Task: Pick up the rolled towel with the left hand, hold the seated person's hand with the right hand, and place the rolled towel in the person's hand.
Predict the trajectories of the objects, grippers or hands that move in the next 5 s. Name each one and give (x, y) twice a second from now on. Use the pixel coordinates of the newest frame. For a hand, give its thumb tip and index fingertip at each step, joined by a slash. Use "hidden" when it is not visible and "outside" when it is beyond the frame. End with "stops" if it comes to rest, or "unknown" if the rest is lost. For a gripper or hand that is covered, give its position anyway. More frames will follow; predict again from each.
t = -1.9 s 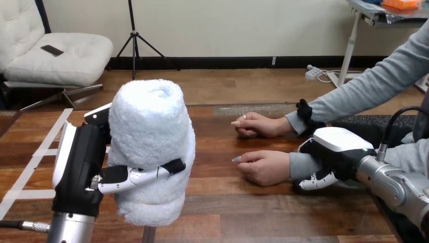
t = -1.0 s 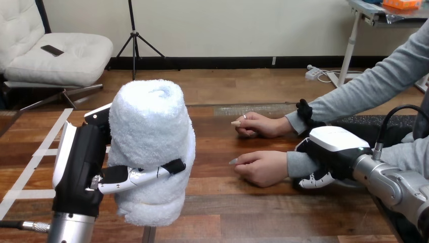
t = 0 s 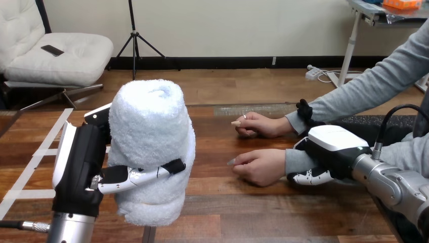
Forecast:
rolled white towel: (151, 152) (151, 152) (151, 152) (151, 153) (152, 153) (152, 151) (154, 144) (157, 136) (161, 128) (163, 122) (164, 121)
left robot hand: (182, 165)/(149, 115) (182, 165)/(149, 115) (182, 165)/(149, 115) (182, 165)/(149, 116) (183, 166)/(149, 116) (183, 163)/(150, 114) (184, 155)/(152, 108) (186, 147)/(156, 100) (189, 140)/(160, 92) (192, 134)/(162, 86) (192, 133)/(163, 85)
right robot hand: (289, 177)/(294, 152) (287, 174)/(293, 150) (286, 171)/(293, 148) (286, 170)/(293, 146) (285, 169)/(294, 145) (285, 168)/(294, 144) (285, 164)/(293, 140) (284, 158)/(292, 132) (283, 152)/(290, 125) (281, 147)/(289, 121) (281, 146)/(289, 119)
human hand on the left: (228, 162)/(233, 170) (227, 156)/(231, 164) (226, 150)/(230, 158) (226, 147)/(230, 155) (226, 144)/(229, 153) (226, 140)/(227, 150) (225, 133)/(222, 143) (224, 126)/(216, 136) (222, 121)/(212, 132) (220, 119)/(209, 133) (219, 121)/(210, 143)

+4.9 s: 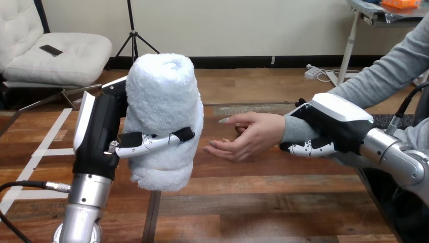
rolled white towel: (164, 121) (164, 118) (166, 115) (169, 112) (171, 107) (172, 96) (173, 90) (175, 90) (180, 91) (187, 92) (190, 92)
left robot hand: (192, 134)/(163, 86) (192, 128)/(164, 83) (192, 123)/(167, 80) (194, 119)/(171, 77) (196, 113)/(172, 73) (198, 102)/(173, 63) (199, 99)/(174, 57) (201, 99)/(176, 57) (206, 100)/(181, 58) (212, 101)/(188, 59) (216, 101)/(191, 59)
right robot hand: (281, 146)/(289, 119) (280, 146)/(288, 119) (281, 148)/(288, 121) (281, 151)/(288, 122) (281, 152)/(287, 122) (282, 150)/(287, 120) (282, 148)/(286, 119) (280, 147)/(285, 118) (276, 146)/(283, 118) (273, 145)/(280, 117) (271, 144)/(278, 116)
human hand on the left: (219, 121)/(210, 142) (219, 120)/(209, 148) (219, 124)/(209, 156) (219, 126)/(208, 158) (219, 125)/(205, 156) (219, 120)/(205, 151) (219, 116)/(205, 144) (218, 116)/(205, 145) (217, 114)/(204, 146) (215, 111)/(202, 145) (215, 110)/(203, 144)

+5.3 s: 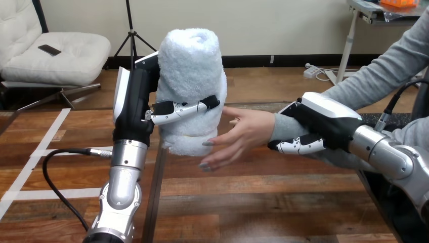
rolled white towel: (192, 92) (193, 92) (194, 92) (196, 93) (196, 92) (197, 92) (198, 92) (199, 92) stops
left robot hand: (217, 101)/(192, 60) (219, 101)/(194, 60) (220, 102)/(195, 60) (221, 102)/(196, 60) (222, 101)/(197, 60) (222, 101)/(198, 60) (224, 100)/(198, 60) (225, 100)/(199, 61) (227, 100)/(201, 62) stops
right robot hand: (269, 144)/(276, 116) (266, 143)/(273, 116) (262, 143)/(269, 116) (258, 142)/(265, 115) (257, 142)/(265, 115) (256, 142)/(264, 115) (256, 142)/(264, 115) (257, 142)/(265, 115) stops
human hand on the left: (215, 109)/(203, 144) (215, 109)/(199, 140) (215, 109)/(194, 139) (214, 109)/(190, 140) (214, 109)/(190, 138) (214, 109)/(190, 135) (215, 109)/(191, 134) (216, 109)/(192, 134) (217, 109)/(194, 135) stops

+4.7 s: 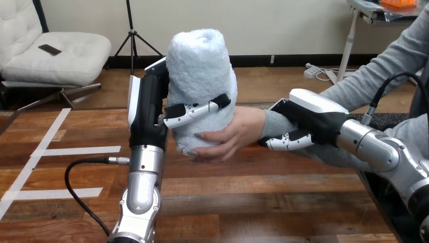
rolled white towel: (201, 93) (203, 93) (204, 93) (205, 93) (208, 89) (210, 86) (210, 86) (212, 86) stops
left robot hand: (229, 99)/(202, 62) (230, 99)/(203, 62) (231, 100)/(205, 63) (231, 100)/(205, 62) (229, 95)/(207, 59) (219, 87)/(205, 56) (205, 81)/(201, 55) (201, 80)/(201, 54) (203, 80)/(202, 54) (205, 81)/(202, 54) (210, 84)/(204, 54)
human hand on the left: (219, 109)/(195, 135) (220, 109)/(197, 134) (221, 109)/(198, 134) (221, 108)/(199, 133) (222, 107)/(199, 129) (222, 106)/(198, 127) (222, 105)/(198, 126) (223, 106)/(200, 126) stops

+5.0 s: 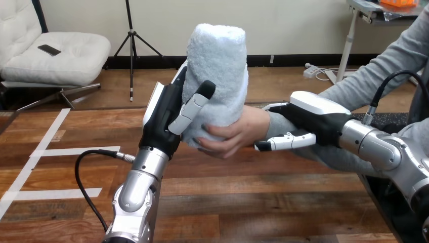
rolled white towel: (215, 87) (214, 86) (215, 89) (215, 98) (216, 102) (219, 98) (222, 103) (223, 110) (225, 113) (225, 116) (227, 118)
left robot hand: (210, 84)/(204, 54) (203, 85)/(202, 54) (192, 99)/(198, 59) (181, 115)/(192, 69) (167, 126)/(182, 69) (158, 132)/(170, 70) (153, 148)/(168, 82) (147, 164)/(163, 92) (144, 175)/(166, 98) (145, 174)/(171, 100) (150, 171)/(175, 102)
right robot hand: (255, 146)/(261, 110) (254, 140)/(257, 107) (253, 123)/(251, 97) (261, 108)/(254, 83) (276, 103)/(258, 75) (290, 110)/(263, 75) (309, 128)/(266, 81) (340, 140)/(278, 86) (352, 148)/(285, 87) (352, 158)/(289, 89) (349, 161)/(290, 93)
human hand on the left: (225, 107)/(202, 126) (225, 105)/(202, 127) (225, 107)/(202, 131) (227, 114)/(204, 140) (229, 115)/(205, 143) (232, 115)/(208, 137) (234, 120)/(210, 140) (235, 126)/(212, 144) (237, 130)/(214, 147) (238, 132)/(214, 150) (239, 135)/(215, 152)

